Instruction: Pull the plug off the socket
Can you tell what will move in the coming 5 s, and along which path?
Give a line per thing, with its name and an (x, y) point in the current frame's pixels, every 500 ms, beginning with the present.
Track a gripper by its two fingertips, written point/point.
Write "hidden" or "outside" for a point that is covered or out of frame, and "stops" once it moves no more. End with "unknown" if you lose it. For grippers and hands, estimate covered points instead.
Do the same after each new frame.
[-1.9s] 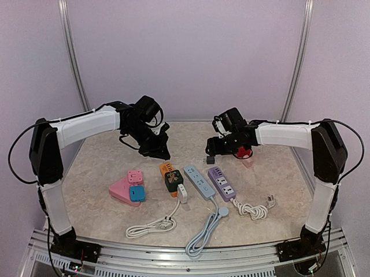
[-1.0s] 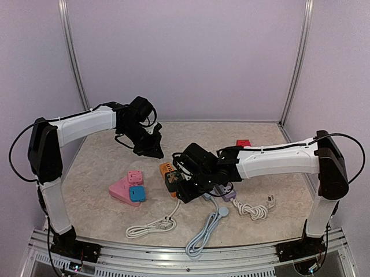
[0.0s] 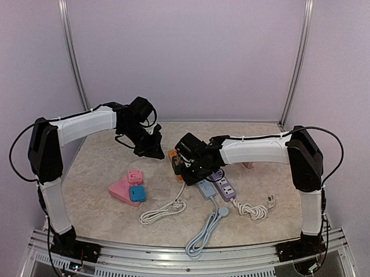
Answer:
robot's left gripper: (163, 157)/(164, 157) (164, 160)/(165, 159) (168, 156)/(169, 155) (179, 154)/(180, 154) (181, 158)/(182, 158) (179, 156)/(180, 156) (180, 156)/(181, 155) (182, 156)/(183, 155) (184, 156)/(184, 156) (183, 156)/(185, 156) (185, 161)/(185, 161)

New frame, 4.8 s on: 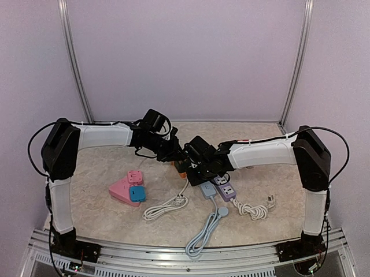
white plug adapter: hidden hidden hidden (205, 150) (212, 128) (202, 140) (196, 147) (196, 148) (196, 148) (196, 148) hidden
robot's left gripper: (184, 159)/(186, 158) (184, 160)/(184, 160) (184, 161)/(184, 161) (183, 159)/(183, 159) (176, 159)/(176, 159) (159, 156)/(159, 156) (159, 157)/(159, 157) (159, 158)/(159, 158) (157, 158)/(158, 158) (157, 159)/(157, 159) (157, 161)/(157, 160)
robot's right gripper: (192, 179)/(194, 178) (192, 180)/(194, 179) (196, 185)/(198, 184) (214, 150)/(217, 150) (212, 130)/(214, 130) (200, 142)/(203, 142) (198, 145)/(205, 147) (200, 140)/(215, 141) (181, 145)/(201, 141) (175, 155)/(192, 150) (174, 163)/(187, 158)

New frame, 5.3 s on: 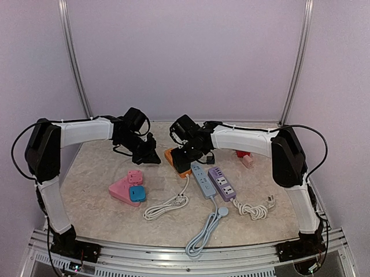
orange power strip: (177, 163) (177, 171) (175, 177) stops
dark green cube adapter: (182, 163) (181, 171) (179, 177) (178, 179) (178, 179) (178, 179) (177, 176) (177, 171) (183, 165) (208, 161) (236, 168)
robot's left gripper: (160, 162)/(160, 161) (164, 165)/(165, 164) (169, 170)/(169, 170) (170, 171)/(170, 171) (170, 171)/(170, 171) (170, 171)/(170, 171) (170, 171)/(170, 171) (172, 172)/(172, 172) (172, 172)/(172, 172) (169, 170)/(169, 170) (168, 156)/(168, 156)
robot's right gripper: (174, 164)/(185, 159) (171, 178)/(183, 172) (170, 180)/(182, 174) (171, 179)/(182, 173) (171, 178)/(183, 172) (170, 179)/(182, 173) (171, 179)/(183, 172) (174, 176)/(186, 170) (172, 168)/(184, 162) (207, 148)/(219, 145) (235, 162)/(246, 164)

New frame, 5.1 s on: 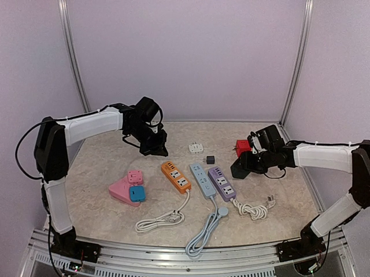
dark green cube adapter: (240, 169) (242, 173) (244, 177) (248, 179) stops
robot's left gripper: (167, 155)/(167, 155) (163, 153)/(163, 153) (160, 156)/(160, 156) (149, 156)/(149, 156) (140, 159)/(140, 159) (133, 163)/(133, 163) (120, 174)/(120, 174) (101, 180)/(101, 180) (107, 185)/(107, 185) (111, 189)/(111, 189) (117, 187)/(117, 187)
robot's right gripper: (235, 164)/(246, 167) (237, 166)/(247, 170) (239, 171)/(248, 175) (242, 174)/(256, 179) (248, 166)/(266, 170) (232, 156)/(252, 157) (179, 159)/(198, 156) (142, 182)/(156, 183) (134, 186)/(144, 190) (136, 199)/(144, 202) (142, 191)/(146, 193)

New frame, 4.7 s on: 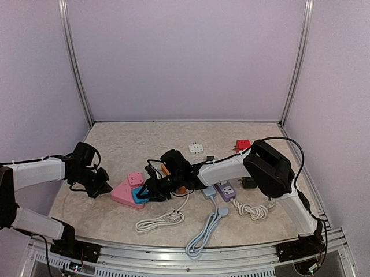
pink triangular socket: (128, 193) (132, 193) (132, 193) (132, 193) (132, 193) (132, 193) (138, 187) (144, 184) (145, 182) stops
blue plug adapter: (140, 195) (146, 190) (146, 190) (146, 190) (145, 190) (145, 189) (150, 183) (155, 179) (157, 178) (159, 177) (155, 164)
pink square plug adapter: (135, 179) (134, 179) (134, 178) (135, 178) (135, 178) (135, 178) (140, 173) (144, 169) (147, 168) stops
robot's left gripper: (112, 189)/(112, 189) (123, 181)/(123, 181) (128, 179)/(128, 179) (132, 189)/(132, 189) (136, 187)/(136, 187) (137, 187)/(137, 187) (142, 182)/(142, 182) (147, 178)/(147, 178) (149, 178)/(149, 178) (151, 178)/(151, 178) (152, 178)/(152, 178)
robot's right gripper: (138, 197)/(143, 199) (144, 184)/(149, 186) (146, 185)/(156, 185) (146, 190)/(155, 190) (141, 187)/(148, 187) (144, 189)/(147, 189) (151, 181)/(153, 181) (151, 177)/(156, 177) (154, 180)/(156, 181) (155, 178)/(157, 179) (152, 169)/(153, 170)

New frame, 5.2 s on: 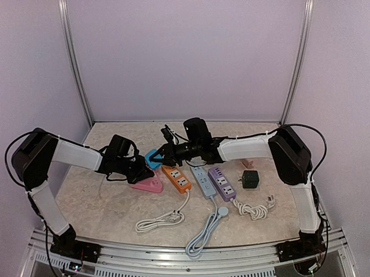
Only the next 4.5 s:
blue plug adapter: (154, 159) (175, 145) (208, 137) (219, 141) (221, 147) (219, 150) (217, 152) (216, 153) (216, 153) hidden
robot's left gripper: (152, 178)/(152, 178) (152, 176)/(152, 176) (151, 166)/(151, 166) (145, 167)/(145, 167) (141, 168)/(141, 168) (139, 166)/(139, 166) (138, 166)/(138, 166) (134, 169)/(134, 169) (133, 167)/(133, 167) (137, 162)/(137, 162)
robot's right gripper: (150, 160)/(152, 161) (170, 146)/(172, 146) (212, 137)/(215, 137) (216, 142)/(218, 141) (217, 147)/(223, 145) (213, 153)/(221, 150) (207, 149)/(218, 147) (177, 148)/(188, 147) (151, 160)/(160, 161) (148, 168)/(159, 170)

